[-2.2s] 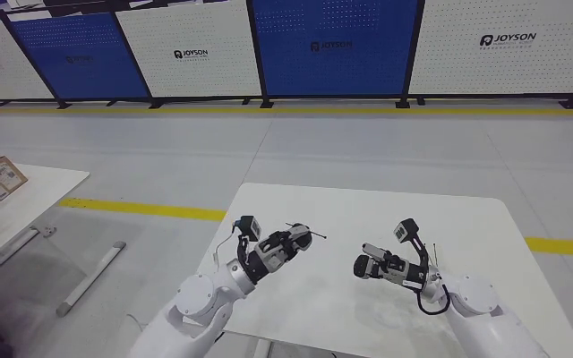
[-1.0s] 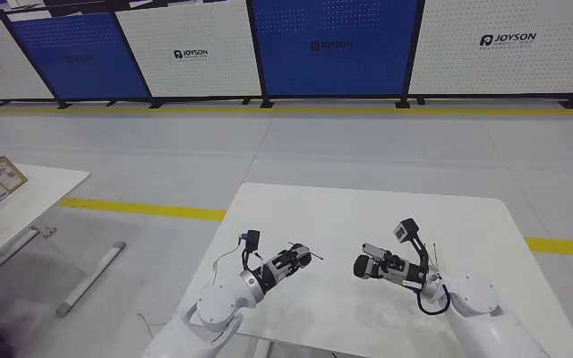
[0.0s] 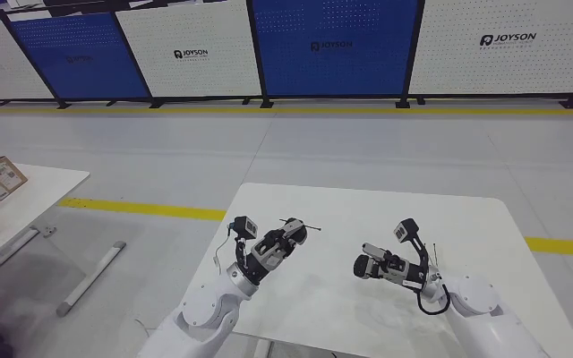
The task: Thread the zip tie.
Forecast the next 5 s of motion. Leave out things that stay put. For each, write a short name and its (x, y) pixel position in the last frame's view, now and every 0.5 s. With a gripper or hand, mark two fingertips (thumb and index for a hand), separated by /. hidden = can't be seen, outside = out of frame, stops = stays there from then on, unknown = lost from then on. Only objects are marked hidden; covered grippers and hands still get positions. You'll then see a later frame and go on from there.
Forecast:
black zip tie: (300, 224) (296, 216) (292, 208) (303, 222) (308, 228) (309, 237) (309, 239) (309, 230) (309, 228) (310, 235) (310, 235)
robot's left gripper: (302, 219)/(302, 219) (294, 202)/(294, 202) (293, 202)/(292, 202) (310, 224)/(310, 224) (310, 224)/(310, 224) (314, 239)/(314, 239) (313, 241)/(313, 241) (308, 210)/(308, 209) (313, 229)/(313, 228) stops
robot's right gripper: (365, 245)/(354, 264) (365, 245)/(354, 264) (365, 245)/(354, 264) (365, 245)/(354, 264) (365, 245)/(354, 264) (365, 245)/(354, 264) (365, 245)/(354, 264) (365, 245)/(354, 264) (365, 245)/(354, 264) (365, 245)/(354, 264) (369, 252)/(377, 265)

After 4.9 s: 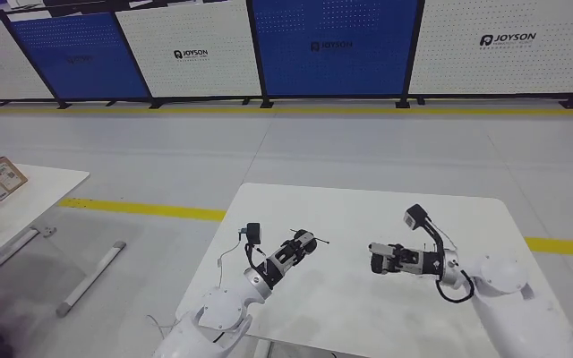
black zip tie: (310, 235) (310, 236) (315, 244) stops
robot's left gripper: (312, 232)/(312, 232) (312, 232)/(312, 232) (323, 249)/(323, 249) (322, 242)/(322, 242) stops
robot's right gripper: (371, 246)/(370, 261) (367, 251)/(387, 261) (367, 251)/(387, 261) (367, 251)/(387, 261) (369, 251)/(392, 254) (387, 259)/(412, 260) (395, 250)/(434, 249) (396, 249)/(432, 253) (398, 249)/(425, 254) (406, 243)/(440, 253) (405, 244)/(444, 257)

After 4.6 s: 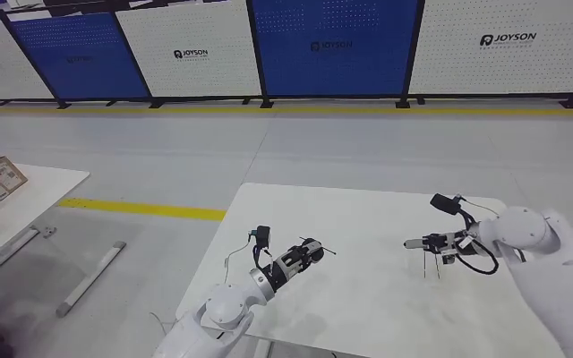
black zip tie: (424, 260) (424, 260) (424, 260) (424, 260) (424, 260) (424, 260) (423, 260) (423, 257) (425, 253) (426, 251) (427, 242)
robot's right gripper: (405, 244)/(442, 255) (405, 242)/(447, 258) (403, 244)/(447, 258) (412, 250)/(436, 259) (415, 253)/(433, 260) (416, 257)/(429, 263) (415, 257)/(427, 261) (421, 258)/(421, 258) (424, 252)/(424, 252) (425, 251)/(425, 251) (426, 240)/(426, 240)

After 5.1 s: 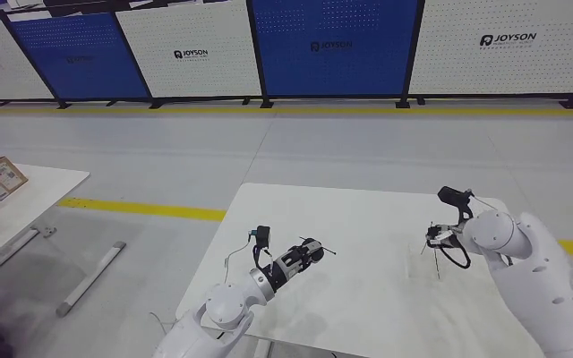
black zip tie: (318, 244) (318, 244) (318, 244) (318, 244) (322, 248) (328, 254) stops
black zip tie: (427, 238) (425, 237) (423, 225) (416, 231) (412, 234) (411, 234) (400, 238) (393, 240) (384, 239) (374, 239) (374, 239)
robot's left gripper: (320, 241)/(321, 241) (320, 241)/(321, 241) (320, 241)/(321, 241) (320, 241)/(321, 241) (320, 241)/(321, 241) (334, 253)/(334, 253) stops
robot's right gripper: (426, 237)/(426, 237) (425, 236)/(425, 236) (422, 223)/(422, 223) (411, 232)/(411, 232) (411, 232)/(411, 232) (411, 232)/(411, 232) (398, 236)/(398, 236) (392, 237)/(392, 237) (379, 240)/(379, 240) (373, 236)/(373, 236) (373, 236)/(373, 236)

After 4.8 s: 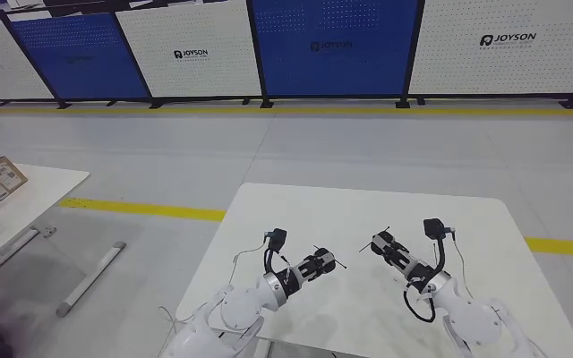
black zip tie: (330, 256) (334, 255) (338, 254) (338, 251) stops
black zip tie: (374, 239) (374, 239) (376, 240) (385, 244) (394, 247) (397, 249) (396, 248) (396, 248) (390, 250) (383, 252) (379, 253)
robot's left gripper: (334, 253)/(334, 253) (345, 258)/(345, 258) (338, 243)/(338, 242) (343, 244)/(343, 244) stops
robot's right gripper: (373, 236)/(373, 236) (373, 236)/(373, 236) (377, 236)/(377, 236) (379, 247)/(379, 247) (395, 245)/(396, 245) (397, 245)/(397, 245) (401, 239)/(401, 239) (396, 244)/(397, 245) (385, 251)/(385, 251) (380, 250)/(380, 250) (380, 249)/(380, 249)

